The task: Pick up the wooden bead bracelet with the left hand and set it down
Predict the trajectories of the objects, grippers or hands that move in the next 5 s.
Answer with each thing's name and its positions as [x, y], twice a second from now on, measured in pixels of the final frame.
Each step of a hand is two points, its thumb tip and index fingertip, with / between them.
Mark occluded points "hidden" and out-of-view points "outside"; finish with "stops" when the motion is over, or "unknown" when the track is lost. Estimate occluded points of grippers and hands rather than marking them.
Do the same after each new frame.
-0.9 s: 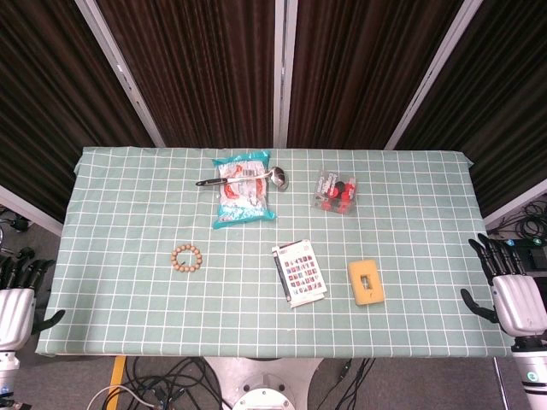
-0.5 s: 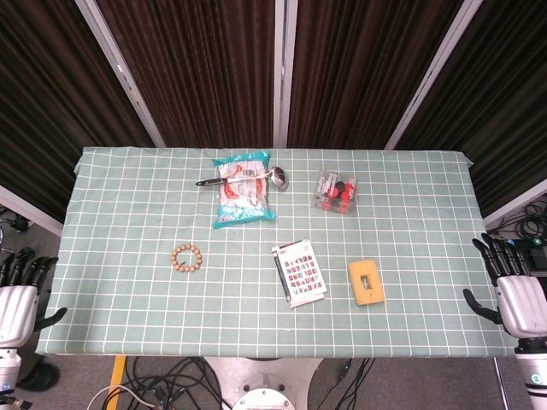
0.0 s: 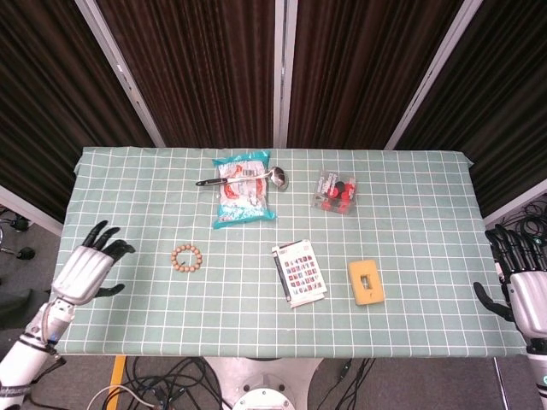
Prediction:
wooden bead bracelet: [186, 258] [186, 258] [186, 258] [186, 259] [186, 260] [187, 264] [191, 270] [194, 268] [192, 260] stops
left robot hand: [124, 286]/[134, 250] [151, 281]/[167, 252] [169, 274]/[184, 253] [175, 271]/[187, 254] [178, 271]/[188, 257] [183, 272]/[189, 259] [190, 273]/[190, 263] [192, 273]/[197, 265] [189, 271]/[197, 259] [186, 269]/[194, 255] [186, 269]/[194, 255]
right robot hand: [475, 283]/[486, 231] [474, 284]/[486, 233] [475, 285]/[486, 234] [475, 285]/[487, 233] [476, 286]/[488, 234] [477, 286]/[490, 235] [479, 285]/[493, 233] [481, 284]/[498, 233] [488, 280]/[507, 228] [493, 275]/[513, 220] [496, 275]/[517, 220]

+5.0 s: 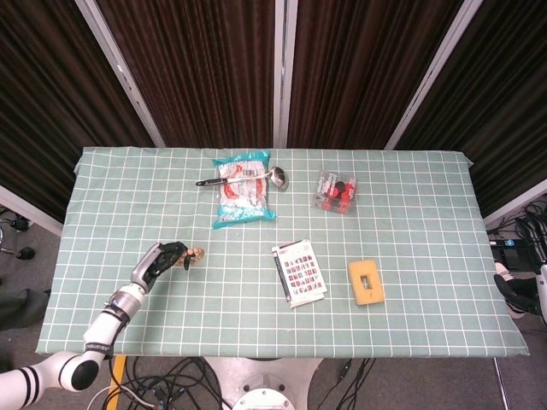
wooden bead bracelet: [190, 257] [191, 257] [194, 256] [195, 256] [196, 256] [197, 257] [196, 260] [190, 260] [187, 247] [181, 243] [189, 261]
left robot hand: [186, 269]/[194, 255] [187, 270]/[194, 256] [187, 270]/[195, 257] [189, 270]/[194, 257] [189, 270]/[193, 258] [191, 270]/[193, 259] [190, 272]/[196, 262] [187, 273]/[197, 262] [192, 260]/[194, 244] [183, 251]/[184, 241] [169, 241]/[171, 220]
right robot hand: [496, 275]/[517, 220] [494, 275]/[516, 219] [495, 276]/[516, 220] [496, 276]/[517, 220] [495, 275]/[516, 220] [495, 275]/[516, 220] [495, 276]/[516, 220] [495, 277]/[517, 220] [492, 277]/[514, 220] [487, 275]/[506, 220] [484, 280]/[500, 225]

